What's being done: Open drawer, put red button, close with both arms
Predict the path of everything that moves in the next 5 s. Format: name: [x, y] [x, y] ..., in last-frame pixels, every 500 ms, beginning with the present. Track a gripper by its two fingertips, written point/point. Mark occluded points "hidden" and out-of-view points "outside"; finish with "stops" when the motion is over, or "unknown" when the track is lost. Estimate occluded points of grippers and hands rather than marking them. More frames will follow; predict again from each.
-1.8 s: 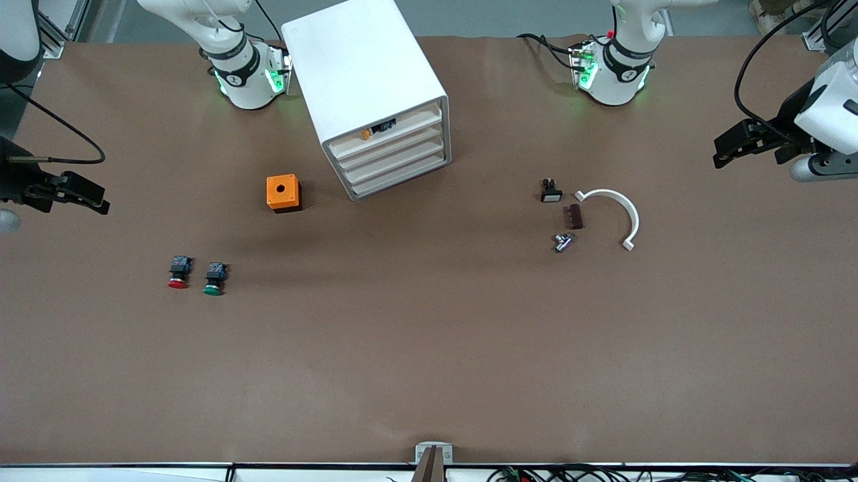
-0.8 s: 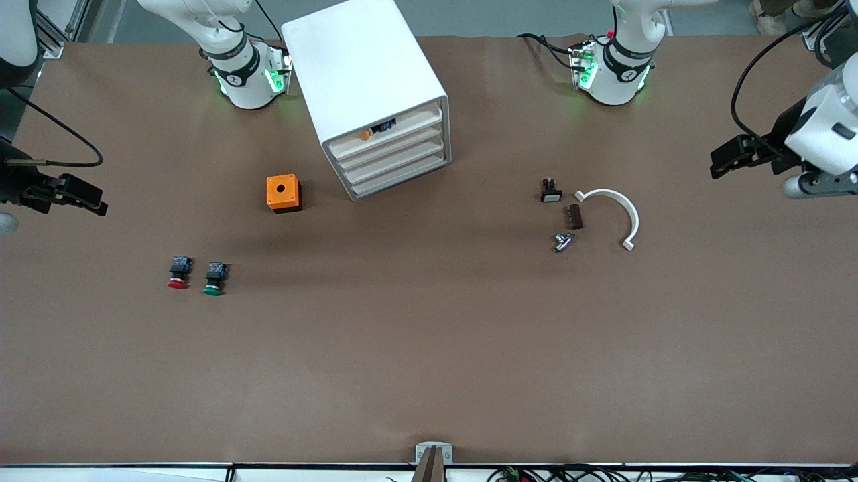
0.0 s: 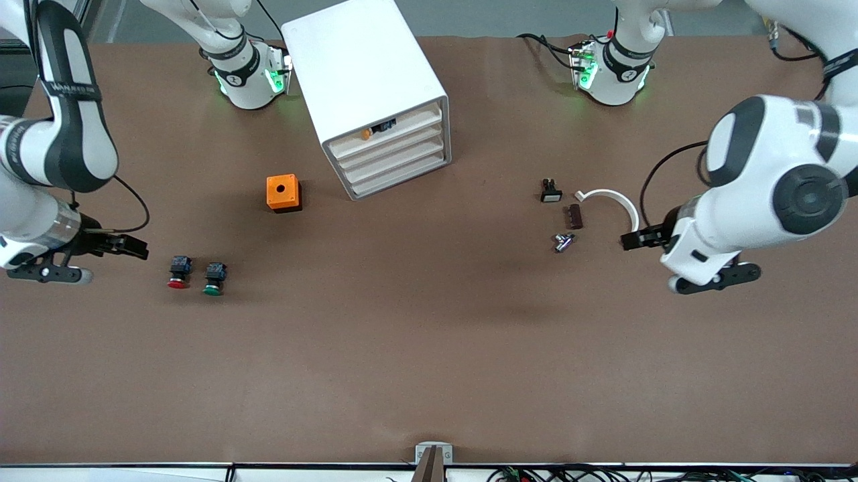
red push button: [180, 272] [180, 272] [180, 272] [180, 272] [180, 272] [178, 268] [174, 251] [182, 220] [233, 199] [296, 182] [351, 182]
white cabinet drawer: [383, 135] [383, 135] [383, 135] [383, 135] [383, 135] [383, 135] [383, 135] [383, 135] [383, 135] [392, 150] [398, 163]
robot's left gripper: [630, 242]/[676, 232] [566, 250]/[601, 227] [502, 242]/[520, 208] [458, 222]/[465, 186] [431, 208]/[429, 177] [414, 177]/[410, 160] [408, 162]/[405, 147] [402, 155]/[399, 142] [396, 144]/[395, 137] [408, 165]/[407, 161] [421, 187]/[420, 183]
robot's right gripper: [103, 252]/[144, 255] [132, 270]/[168, 273] [147, 268]/[181, 271] [159, 264]/[192, 266] [169, 264]/[191, 265] [175, 260]/[189, 261] [166, 242]/[182, 243] [181, 204]/[199, 208] [230, 182]/[248, 191] [302, 162]/[316, 175] [361, 166]/[373, 179]

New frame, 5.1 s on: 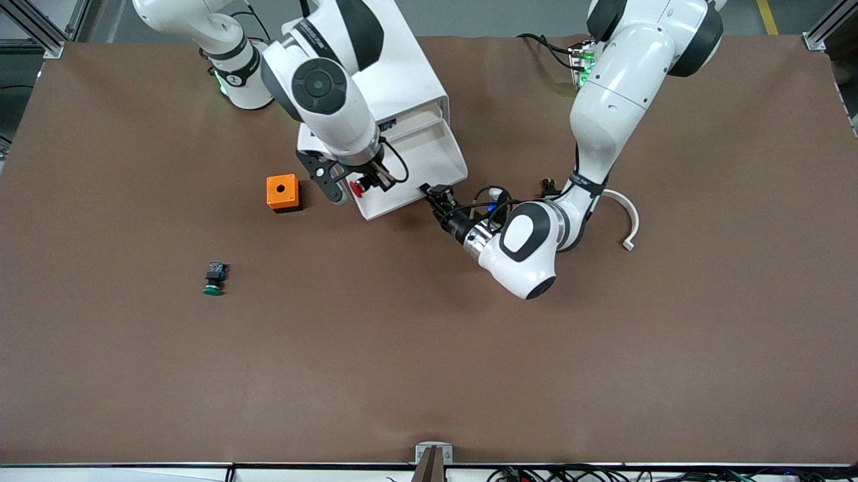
red push button: [366, 183] [389, 183] [393, 184] [396, 185] [399, 186] [399, 183] [399, 182] [399, 182] [398, 180] [393, 170] [383, 151]
white cabinet drawer: [399, 166] [401, 169] [401, 169] [401, 169] [401, 169] [401, 169] [401, 169] [401, 169] [400, 167] [395, 158] [387, 143]
robot's left gripper: [423, 191]/[422, 186] [433, 209]/[431, 189] [453, 239]/[453, 210] [477, 251]/[481, 217] [495, 266]/[505, 230] [498, 273]/[512, 235] [468, 263]/[493, 233] [426, 234]/[459, 215] [410, 212]/[444, 197] [401, 199]/[435, 186] [389, 178]/[424, 167]
robot's right gripper: [374, 169]/[385, 182] [395, 170]/[405, 183] [406, 171]/[415, 183] [404, 170]/[414, 185] [384, 157]/[403, 190] [303, 156]/[333, 190] [212, 161]/[256, 178] [135, 161]/[183, 168] [103, 151]/[152, 155] [75, 149]/[124, 153] [58, 149]/[109, 154]

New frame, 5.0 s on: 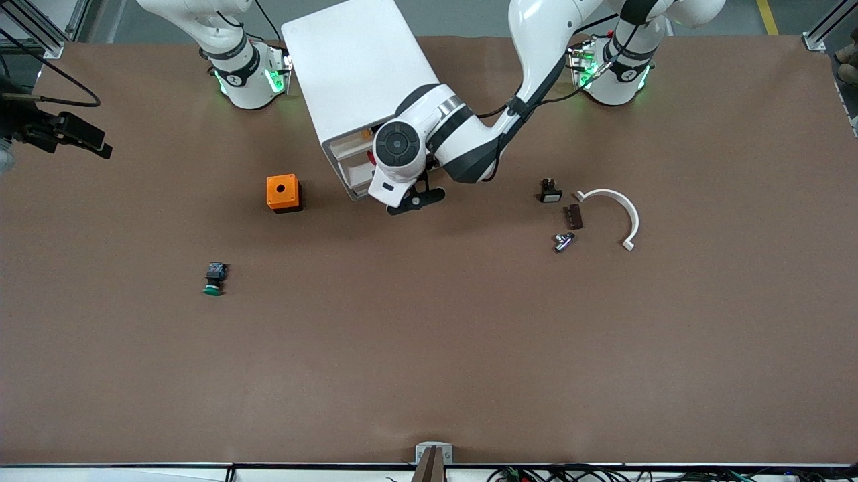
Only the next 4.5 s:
robot's left gripper: [389, 178]/[424, 167] [381, 163]/[415, 151] [388, 174]/[422, 161] [468, 255]/[502, 232] [561, 273]/[599, 248] [668, 255]/[717, 237] [730, 206]/[788, 196] [727, 177]/[785, 167] [734, 153]/[791, 144] [704, 144]/[762, 139]
robot's right gripper: [58, 149]/[109, 154] [40, 153]/[93, 154] [33, 153]/[88, 154] [24, 152]/[80, 153] stops

